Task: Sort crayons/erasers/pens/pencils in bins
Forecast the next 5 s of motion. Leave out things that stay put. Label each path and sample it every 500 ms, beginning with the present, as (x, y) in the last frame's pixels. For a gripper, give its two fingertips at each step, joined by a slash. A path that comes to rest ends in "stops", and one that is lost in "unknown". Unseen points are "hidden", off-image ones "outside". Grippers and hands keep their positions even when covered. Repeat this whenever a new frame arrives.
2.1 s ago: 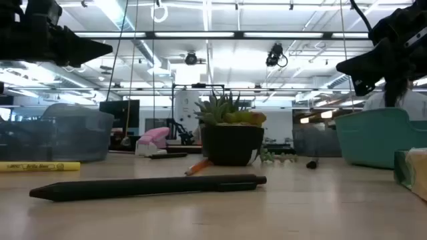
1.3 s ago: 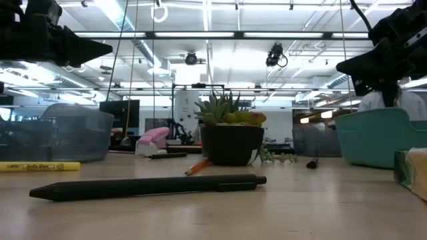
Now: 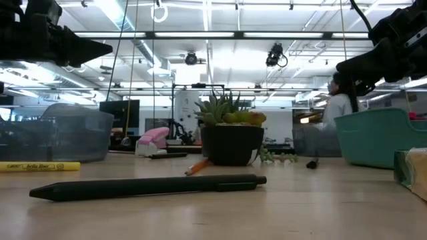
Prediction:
robot's left gripper: (113, 51)/(112, 50) (113, 51)/(112, 50) (110, 29)/(110, 28) outside outside outside outside outside (157, 70)/(173, 66) (152, 118)/(169, 120) (145, 120)/(161, 122)
robot's right gripper: (336, 71)/(336, 71) (336, 71)/(336, 71) (336, 71)/(336, 71) (330, 68)/(330, 68) (322, 20)/(322, 20) outside (249, 5)/(253, 11) (257, 11)/(269, 25) (279, 10)/(289, 21) (290, 18)/(298, 27) (291, 19)/(300, 28)

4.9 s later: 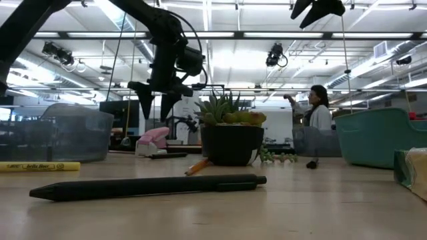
pink stapler: (152, 142) (152, 142) (152, 143) (152, 143) (153, 142) (154, 142) (148, 127) (134, 88) (114, 61) (77, 82) (54, 105)
robot's left gripper: (146, 119)/(162, 122) (147, 127)/(161, 129) (147, 130)/(160, 132) (148, 140)/(161, 142) (148, 140)/(161, 142) (151, 140)/(163, 142) (153, 132)/(161, 133) (157, 82)/(160, 80) (107, 56)/(104, 50) (57, 81)/(42, 75) (52, 113)/(33, 110)

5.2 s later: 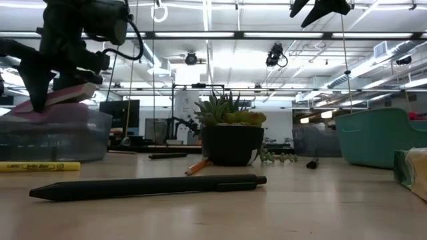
pink stapler: (49, 115) (55, 132) stops
yellow highlighter: (37, 167) (37, 167) (37, 167) (37, 167) (37, 167) (37, 167) (37, 167) (37, 167) (37, 167) (40, 165) (46, 164)
robot's left gripper: (57, 115)/(40, 113) (62, 115)/(40, 113) (65, 90)/(47, 85) (89, 53)/(85, 42) (26, 40)/(12, 24) outside (6, 88)/outside outside outside outside outside
robot's right gripper: (290, 18)/(301, 27) (290, 18)/(301, 27) (290, 18)/(301, 27) (290, 17)/(301, 27) (291, 16)/(300, 26) (323, 15)/(324, 28) (365, 24)/(368, 44) (384, 17)/(417, 37) outside outside outside

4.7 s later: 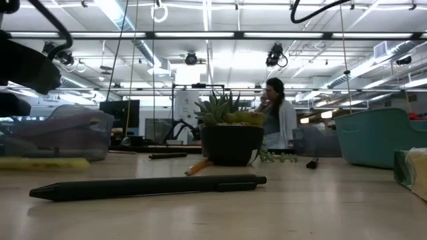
yellow highlighter: (42, 163) (48, 165) (49, 163) (49, 161) (49, 163) (52, 163) (79, 112) (178, 64) hidden hidden hidden
robot's left gripper: outside outside outside outside outside outside (31, 129)/(27, 126) (194, 45)/(197, 40) (225, 78)/(228, 75) (215, 105)/(224, 98) (219, 87)/(229, 73)
robot's right gripper: outside outside outside outside outside outside outside outside outside outside/(328, 2) outside/(324, 12)

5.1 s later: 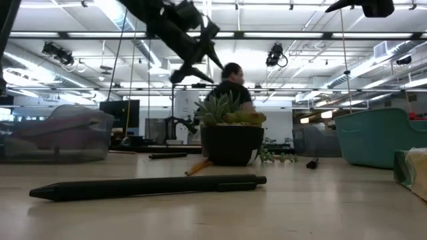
black pen: (168, 156) (168, 156) (168, 156) (168, 156) (172, 156) (175, 156) (169, 153) (173, 156) (173, 156) (174, 156) (177, 155)
robot's left gripper: (212, 82)/(222, 69) (173, 115)/(185, 110) (152, 145)/(163, 144) (148, 159)/(158, 159) (153, 160)/(160, 162) (156, 160)/(159, 160) (154, 134)/(155, 134) (168, 118)/(171, 117) (160, 148)/(165, 148) (159, 155)/(163, 156) (162, 157)/(166, 158)
robot's right gripper: outside/(327, 11) outside/(343, 0) outside/(344, 6) outside/(347, 11) outside/(347, 11) outside/(346, 12) outside/(344, 14) outside/(343, 15) outside/(346, 14) stops

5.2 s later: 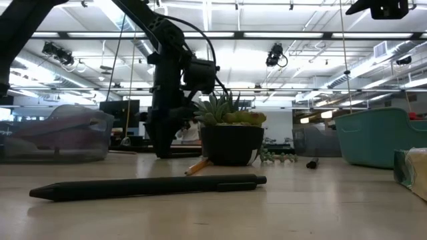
robot's left gripper: (159, 156)/(164, 157) (164, 148)/(169, 149) (164, 149)/(169, 150) (161, 148)/(165, 149) (157, 156)/(161, 157) (156, 158)/(160, 159) (163, 158)/(165, 158) (157, 141)/(157, 141) (169, 126)/(171, 125) (169, 152)/(170, 152) (172, 152)/(175, 152)

